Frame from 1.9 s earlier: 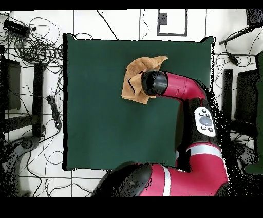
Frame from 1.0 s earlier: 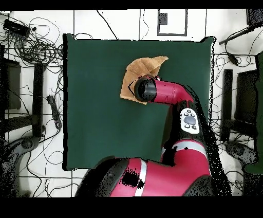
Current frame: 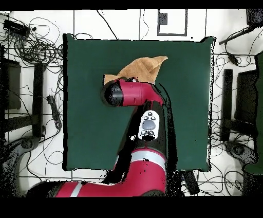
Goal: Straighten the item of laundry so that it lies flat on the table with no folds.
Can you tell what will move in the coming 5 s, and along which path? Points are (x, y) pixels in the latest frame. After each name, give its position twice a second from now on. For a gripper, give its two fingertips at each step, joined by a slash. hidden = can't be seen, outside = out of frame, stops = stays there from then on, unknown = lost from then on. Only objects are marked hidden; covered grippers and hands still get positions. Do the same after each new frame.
gripper: (126, 82)/(134, 80) (126, 82)/(134, 80) (126, 82)/(133, 80) (116, 83)/(124, 81) (100, 78)/(107, 76) (99, 76)/(107, 74) (122, 78)/(131, 78) (142, 78)/(152, 80) (144, 79)/(153, 80) (139, 80)/(149, 82) (142, 78)/(151, 80)

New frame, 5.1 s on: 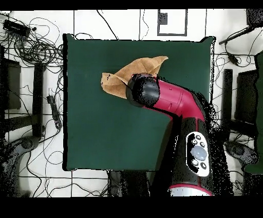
gripper: (144, 78)/(153, 79) (146, 81)/(155, 83) (144, 87)/(152, 88) (142, 92)/(150, 93) (142, 93)/(149, 94) (141, 93)/(149, 94) (141, 93)/(148, 94) (141, 92)/(149, 93) (143, 92)/(151, 92) (144, 88)/(152, 89) (144, 87)/(152, 88)

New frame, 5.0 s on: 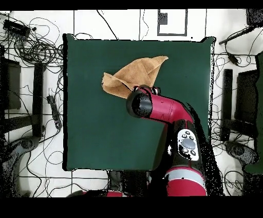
gripper: (144, 87)/(152, 88) (144, 87)/(152, 88) (144, 88)/(153, 89) (147, 83)/(156, 84) (150, 73)/(160, 74) (151, 70)/(161, 71) (150, 77)/(161, 78) (147, 94)/(158, 95) (146, 103)/(157, 104) (150, 103)/(160, 104) (146, 109)/(155, 110)

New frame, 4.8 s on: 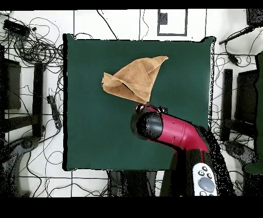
gripper: (148, 105)/(157, 107) (145, 112)/(154, 113) (143, 117)/(152, 118) (142, 120)/(150, 121) (142, 119)/(151, 120) (144, 115)/(152, 115) (143, 114)/(151, 114) (142, 119)/(150, 118) (142, 122)/(149, 122) stops

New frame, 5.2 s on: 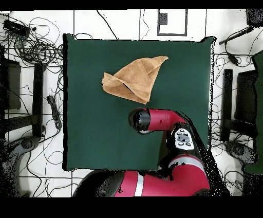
gripper: (142, 121)/(150, 121) (142, 121)/(150, 120) (142, 121)/(150, 120) (142, 121)/(150, 120) (143, 111)/(150, 110) (143, 97)/(152, 95) (145, 90)/(154, 89) (145, 88)/(152, 87) stops

